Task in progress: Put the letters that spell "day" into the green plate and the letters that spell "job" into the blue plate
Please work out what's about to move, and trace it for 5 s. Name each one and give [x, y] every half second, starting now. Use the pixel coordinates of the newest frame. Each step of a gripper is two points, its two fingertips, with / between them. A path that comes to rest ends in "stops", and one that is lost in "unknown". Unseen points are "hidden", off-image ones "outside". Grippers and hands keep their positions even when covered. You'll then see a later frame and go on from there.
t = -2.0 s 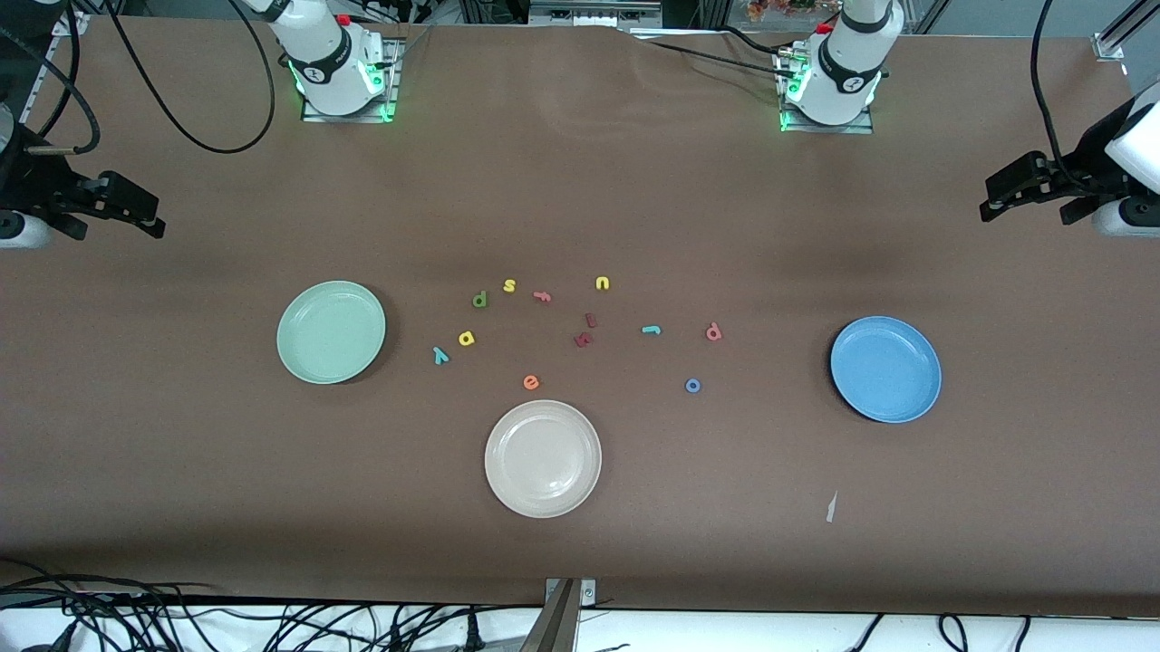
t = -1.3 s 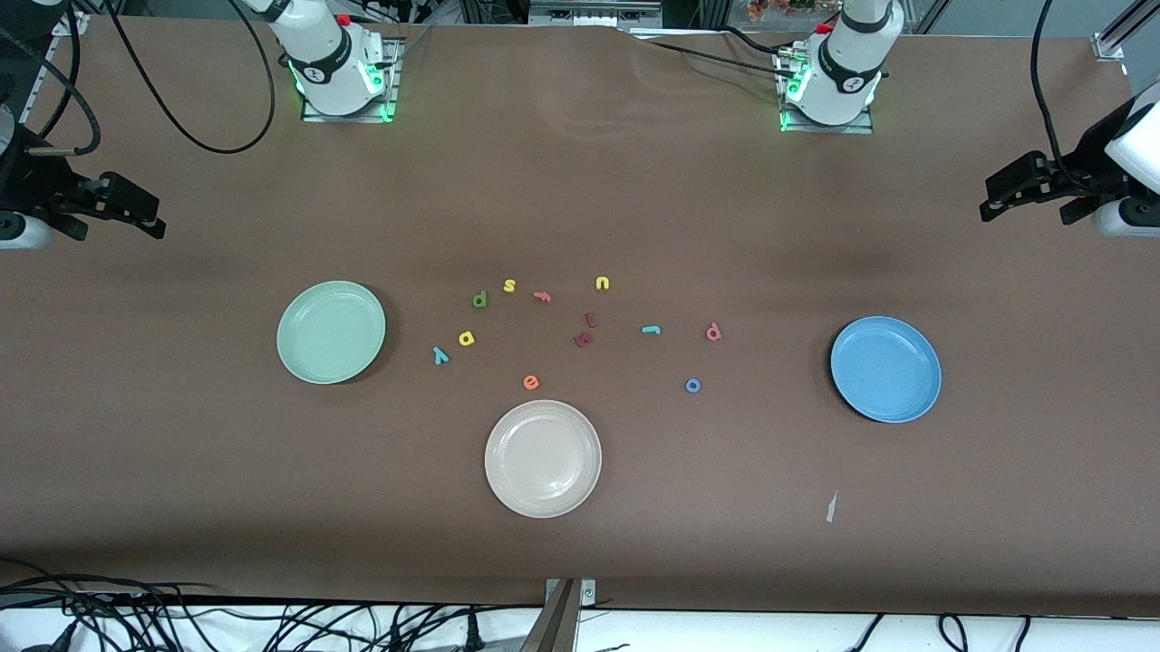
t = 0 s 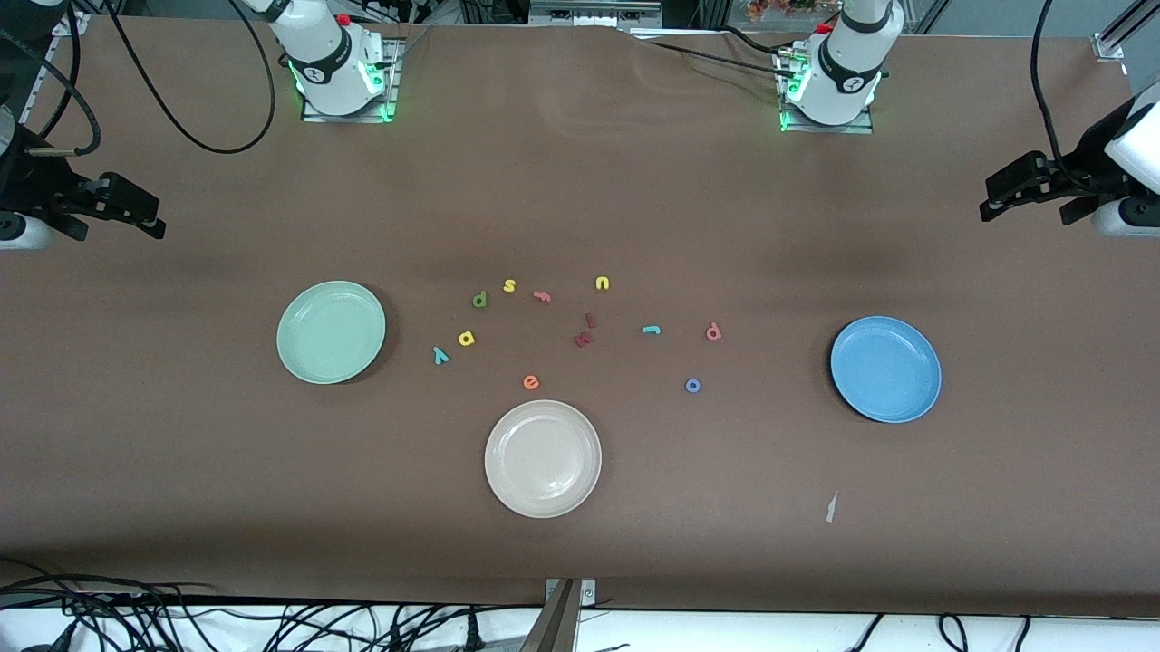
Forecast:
robot's left gripper: [984, 213]/[1058, 216] [984, 213]/[1058, 216] [984, 213]/[1058, 216] [983, 213]/[1058, 215] [983, 213]/[1058, 215] [983, 213]/[1058, 215] [983, 213]/[1058, 215] [979, 219]/[1052, 221] [891, 285]/[952, 290] [795, 326]/[851, 329] [719, 343]/[767, 336]
robot's right gripper: [89, 234]/[160, 233] [88, 234]/[160, 233] [88, 234]/[160, 233] [88, 234]/[159, 233] [88, 234]/[160, 233] [89, 234]/[160, 233] [89, 234]/[160, 233] [101, 238]/[171, 236] [204, 273]/[268, 264] [330, 308]/[386, 317] [405, 321]/[447, 345]

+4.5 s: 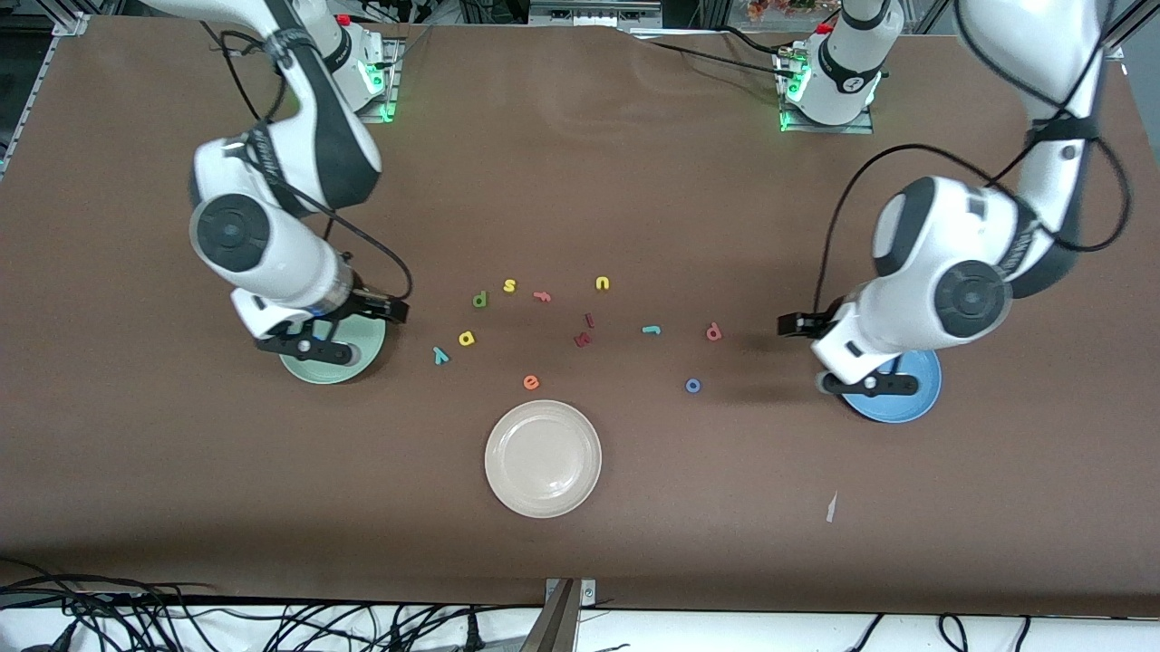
yellow letter a: [466, 339] hidden hidden hidden hidden hidden hidden hidden [357, 310] hidden hidden
robot's left gripper: [788, 330]/[843, 331] [715, 342]/[763, 335] [692, 344]/[734, 330] [691, 340]/[718, 328] [694, 339]/[716, 330] [697, 337]/[710, 332] [720, 337]/[734, 333] [824, 355]/[839, 357] [880, 354]/[899, 360] [833, 366]/[884, 374] [735, 373]/[785, 369]
robot's right gripper: [338, 308]/[393, 318] [410, 321]/[451, 346] [447, 331]/[478, 358] [452, 335]/[474, 356] [455, 332]/[476, 351] [463, 336]/[473, 345] [445, 323]/[457, 332] [357, 315]/[371, 320] [339, 308]/[367, 319] [357, 315]/[404, 326] [393, 336]/[441, 333]

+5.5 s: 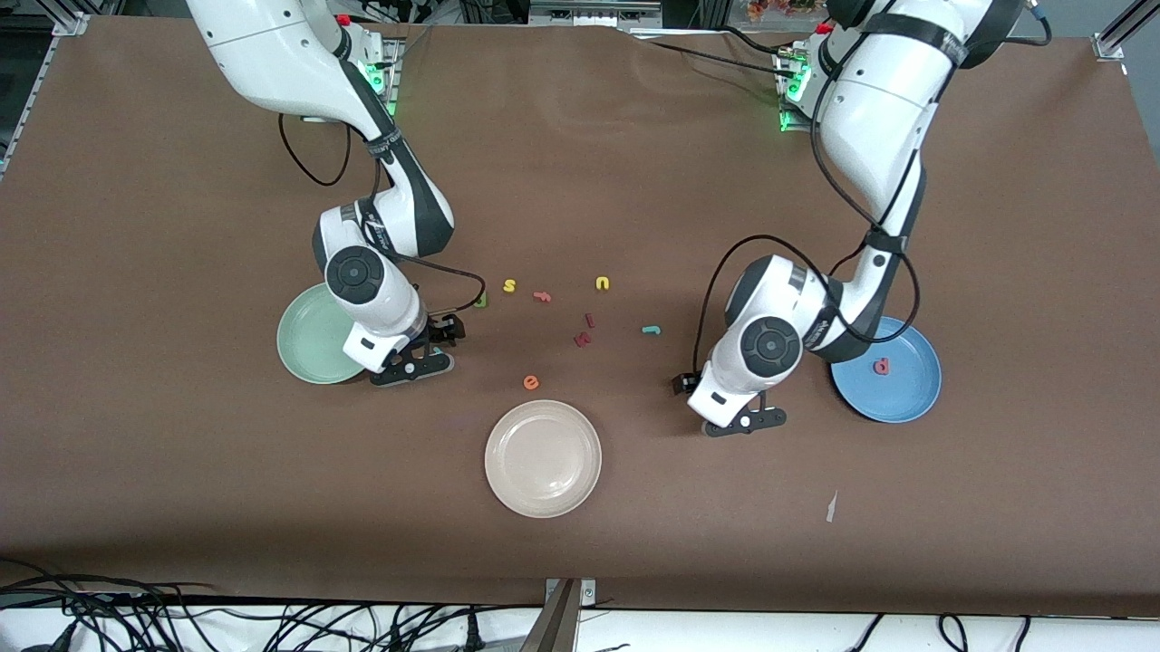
robot's left gripper: [688, 387]/[736, 378] [676, 391]/[717, 382] [678, 389]/[704, 382] [679, 387]/[697, 382] [682, 387]/[696, 383] [719, 386]/[733, 384] [808, 376]/[823, 378] [862, 362]/[877, 366] [856, 349]/[873, 354] [834, 351]/[884, 360] [731, 342]/[779, 333]
robot's right gripper: [405, 354]/[450, 343] [412, 359]/[452, 349] [433, 356]/[447, 352] [434, 362]/[442, 360] [357, 345]/[364, 343] [331, 330]/[339, 329] [324, 324]/[365, 323] [405, 296]/[449, 313] [456, 285]/[487, 312] [458, 290]/[482, 313] [465, 291]/[488, 312]

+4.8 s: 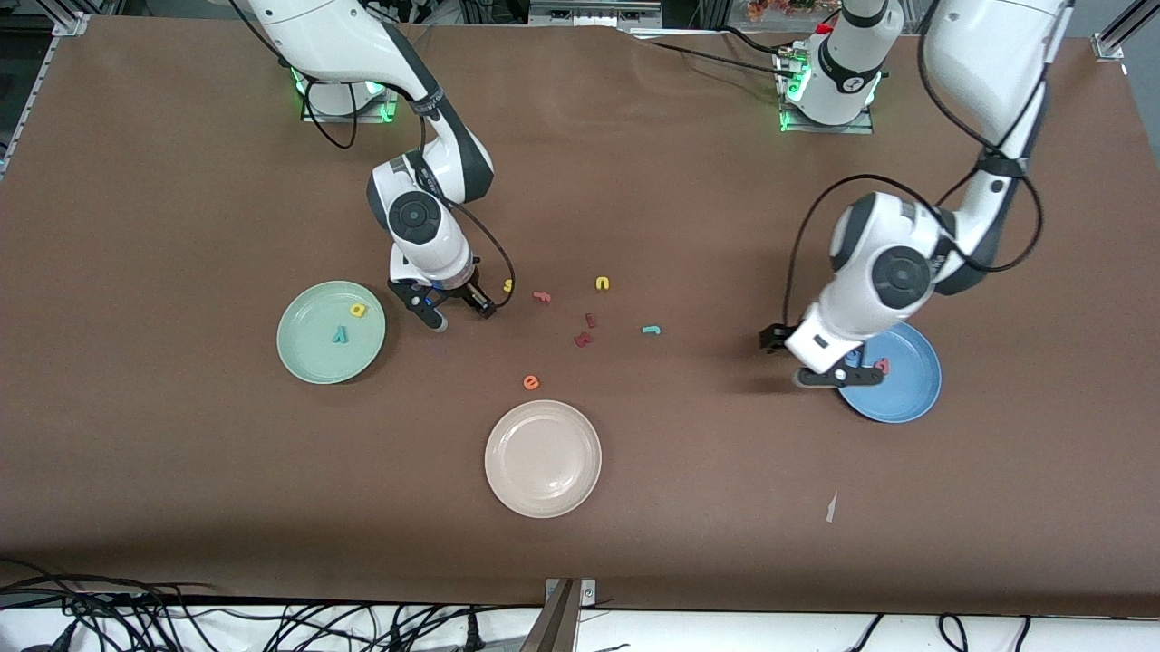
robot's left gripper: [772, 348]/[822, 348] [692, 330]/[735, 311] [650, 336]/[681, 301] [647, 346]/[660, 303] [650, 352]/[654, 309] [646, 346]/[650, 310] [646, 337]/[646, 327] [649, 339]/[650, 334] [708, 351]/[711, 346] [810, 366]/[815, 362] [882, 370]/[889, 368]
robot's right gripper: [461, 290]/[484, 312] [474, 299]/[485, 309] [461, 304]/[471, 313] [352, 308]/[366, 315] [315, 302]/[328, 308] [304, 306]/[326, 313] [256, 312]/[306, 324] [165, 295]/[230, 301] [146, 280]/[213, 285] [121, 252]/[193, 251] [98, 229]/[167, 231]

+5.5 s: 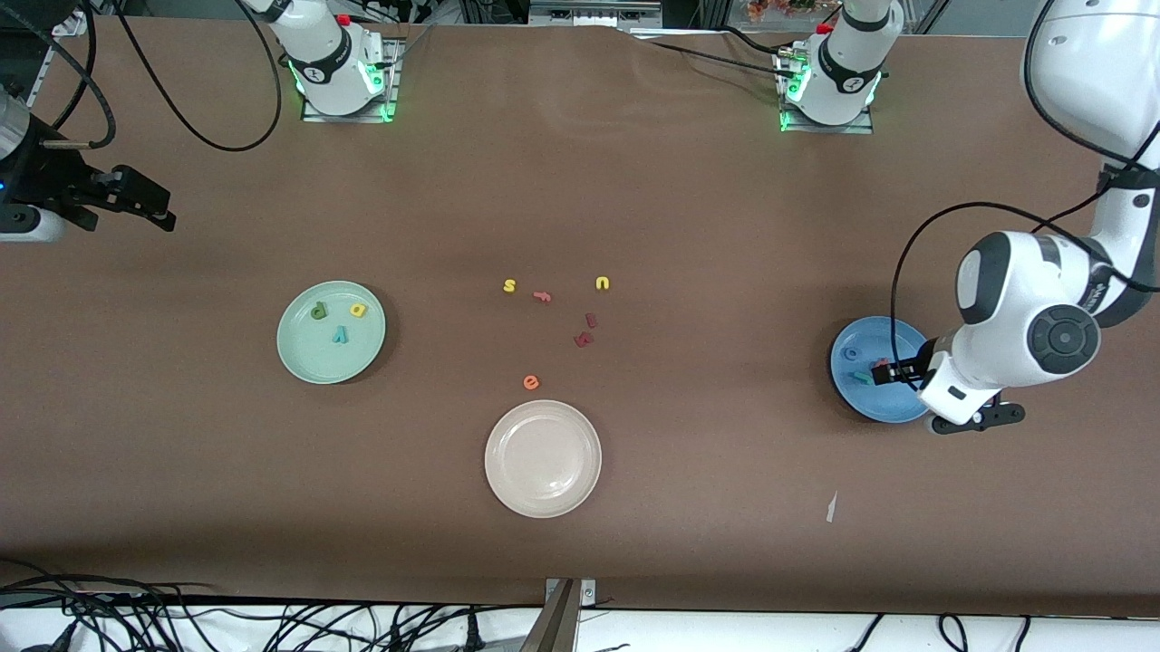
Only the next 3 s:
robot's left gripper: [881, 376]/[924, 369] [932, 347]/[993, 334] [966, 320]/[1029, 304] [960, 288]/[1025, 279] [969, 244]/[1040, 238] [1000, 226]/[1075, 237] [999, 232]/[1074, 239]

